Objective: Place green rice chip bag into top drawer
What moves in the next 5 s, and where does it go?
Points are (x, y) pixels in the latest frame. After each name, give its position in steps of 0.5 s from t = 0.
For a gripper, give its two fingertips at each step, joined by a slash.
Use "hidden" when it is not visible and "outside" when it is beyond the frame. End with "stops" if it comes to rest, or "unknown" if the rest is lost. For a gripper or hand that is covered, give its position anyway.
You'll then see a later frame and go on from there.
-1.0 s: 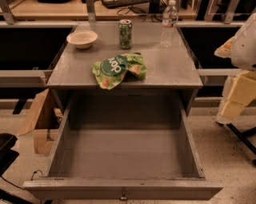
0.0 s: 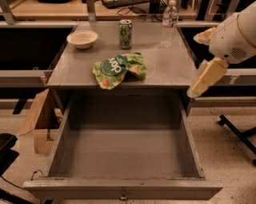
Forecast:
green rice chip bag: (119, 69) (119, 69) (119, 69) (119, 69) (118, 70) (117, 69) (117, 68) (118, 67) (120, 69) (123, 93) (133, 121)
robot gripper with yellow fingers: (191, 95)/(195, 38) (169, 79)/(172, 31) (143, 74)/(150, 30) (128, 78)/(133, 43) (118, 82)/(124, 55) (117, 81)/(121, 66) (117, 79)/(120, 69) (117, 78)/(120, 69) (117, 82)/(120, 72) (118, 107)/(121, 96) (127, 133)/(129, 123)

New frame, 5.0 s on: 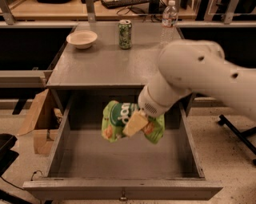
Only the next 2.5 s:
green rice chip bag: (133, 121) (137, 136) (142, 152) (145, 161) (147, 159) (147, 159)
robot gripper with yellow fingers: (127, 133)/(129, 123) (131, 148)/(133, 138) (136, 163)/(137, 153) (139, 172)/(140, 160) (140, 171)/(141, 153) (139, 168)/(139, 145)

